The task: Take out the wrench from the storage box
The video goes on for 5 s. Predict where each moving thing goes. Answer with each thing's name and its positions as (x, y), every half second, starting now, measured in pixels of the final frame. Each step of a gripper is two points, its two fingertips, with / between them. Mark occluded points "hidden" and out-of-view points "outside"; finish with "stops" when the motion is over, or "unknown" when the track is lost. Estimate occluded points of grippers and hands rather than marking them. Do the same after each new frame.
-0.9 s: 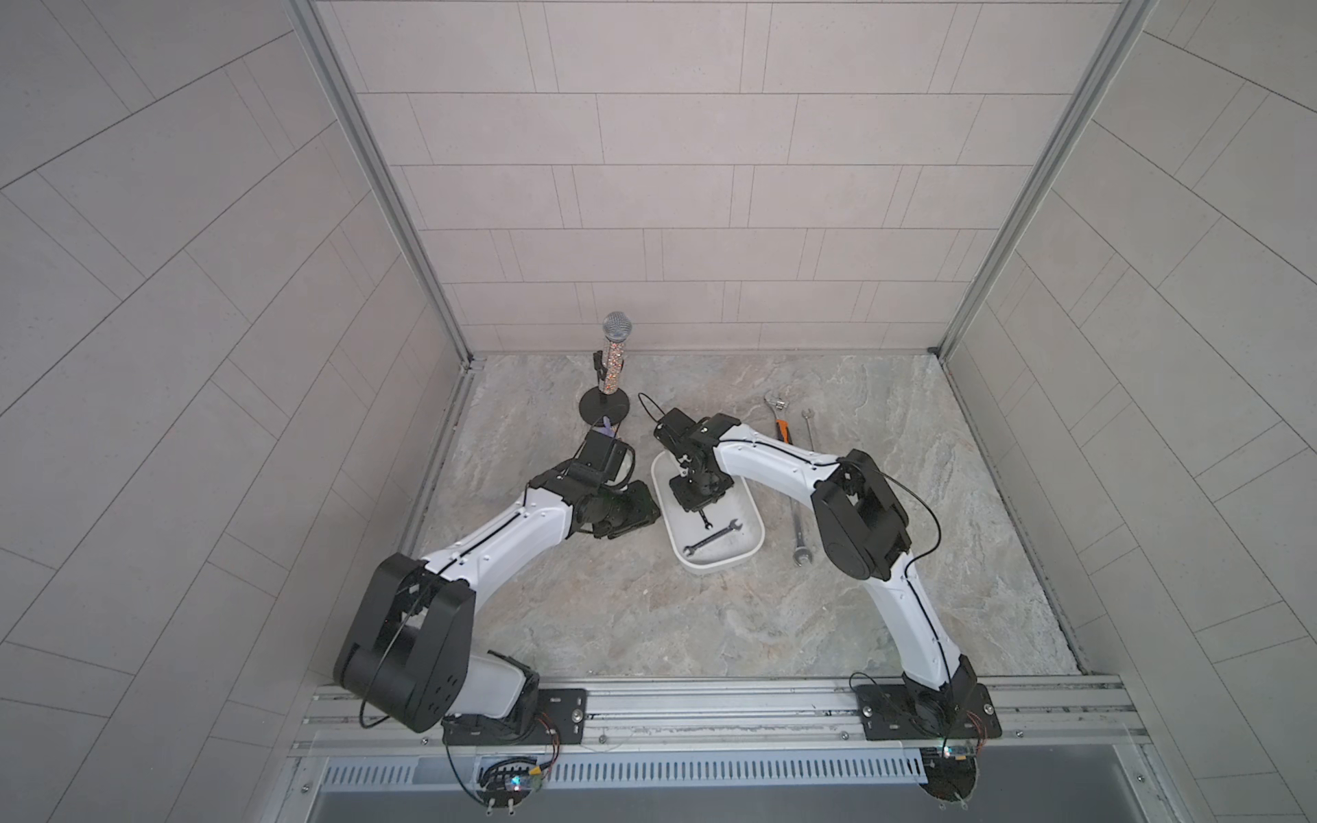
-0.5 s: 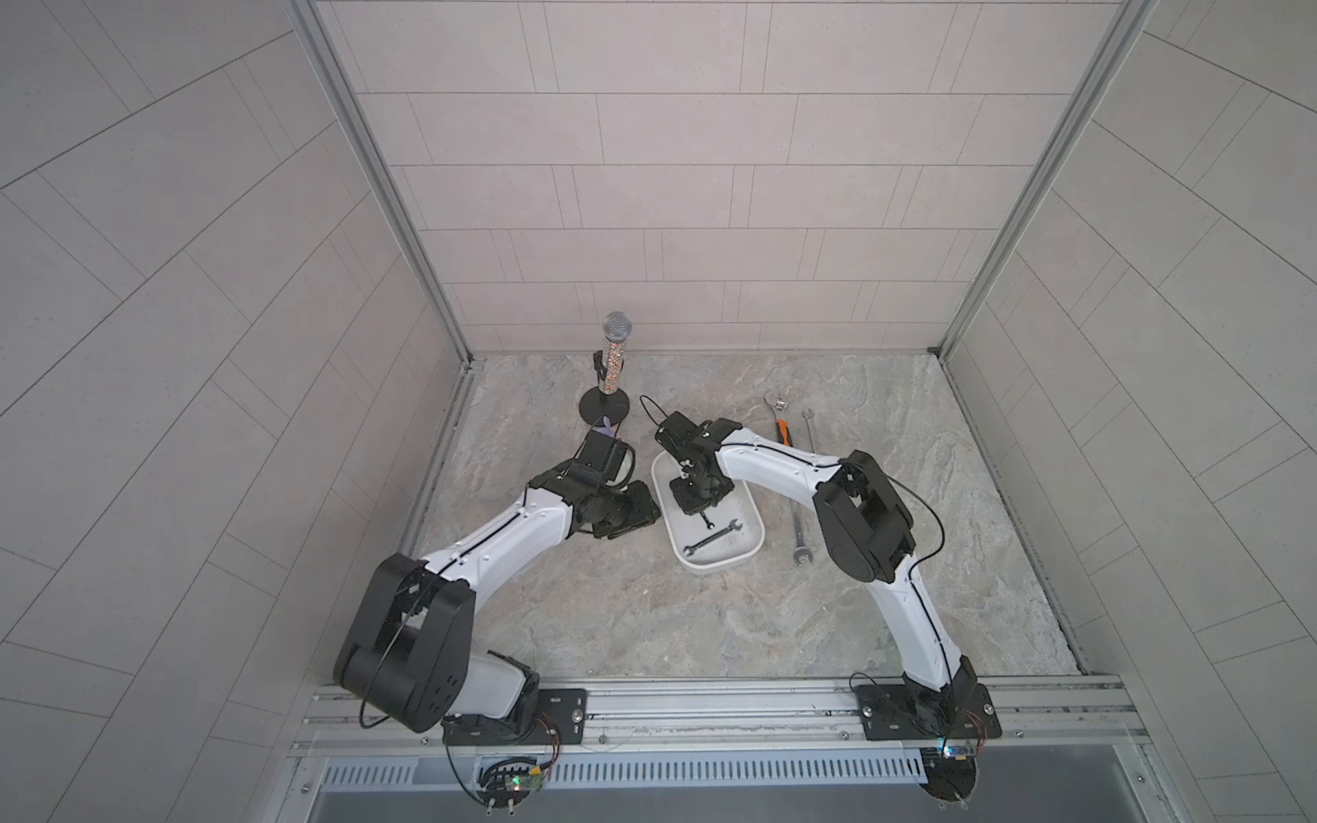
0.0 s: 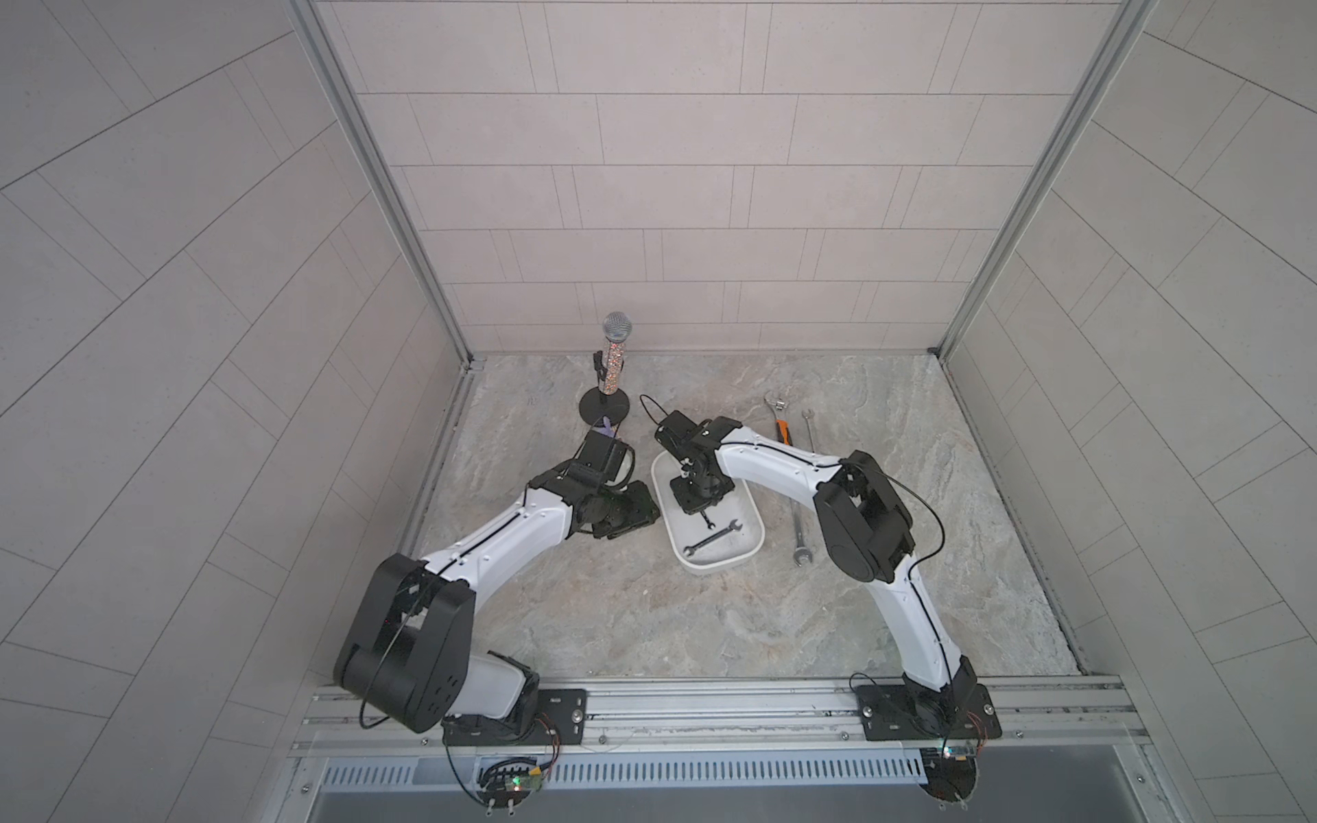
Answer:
small silver wrench: (700, 508) (702, 500) (726, 468) (755, 444) (757, 455) (757, 455) (757, 455) (757, 455) (757, 455) (757, 455) hidden
medium silver wrench: (712, 537) (712, 537) (712, 537) (712, 537) (712, 537) (712, 537) (712, 537) (712, 541) (712, 545) (714, 511) (714, 504)
right gripper: (696, 510)/(706, 506) (696, 502)/(706, 498) (720, 469)/(731, 465) (749, 445)/(760, 442) (749, 455)/(763, 452) (743, 481)/(754, 473) (735, 547)/(726, 529) (719, 559)/(711, 540) (714, 560)/(706, 543) (706, 523)/(717, 511) (710, 510)/(720, 502)

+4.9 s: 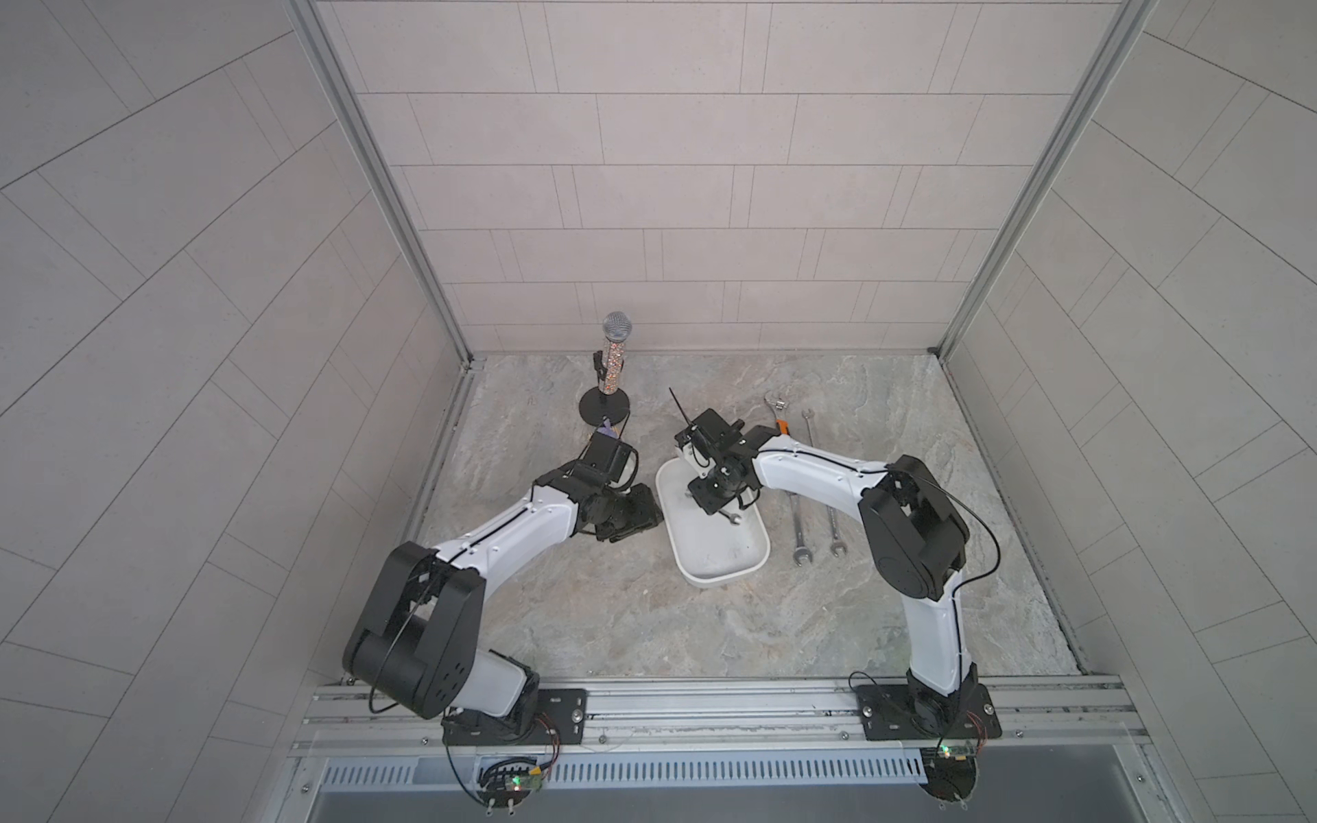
medium silver wrench: (714, 504) (714, 504) (712, 513) (708, 505) (733, 474) (770, 504) (772, 521) stops
left gripper: (665, 518)/(656, 502) (665, 518)/(656, 502) (665, 517)/(656, 502) (665, 516)/(656, 502) (665, 516)/(656, 500) (665, 516)/(656, 500) (663, 515)/(655, 497) (614, 521)/(604, 478) (575, 519)/(573, 484) (575, 508)/(575, 477) (578, 500)/(576, 469)
right gripper: (710, 510)/(720, 502) (710, 512)/(720, 502) (706, 519)/(718, 515) (704, 512)/(716, 508) (729, 482)/(741, 479) (764, 508)/(776, 506) (766, 522)/(779, 519) (826, 467)/(833, 435) (859, 489)/(867, 455) (864, 487)/(874, 447) (852, 490)/(860, 454)

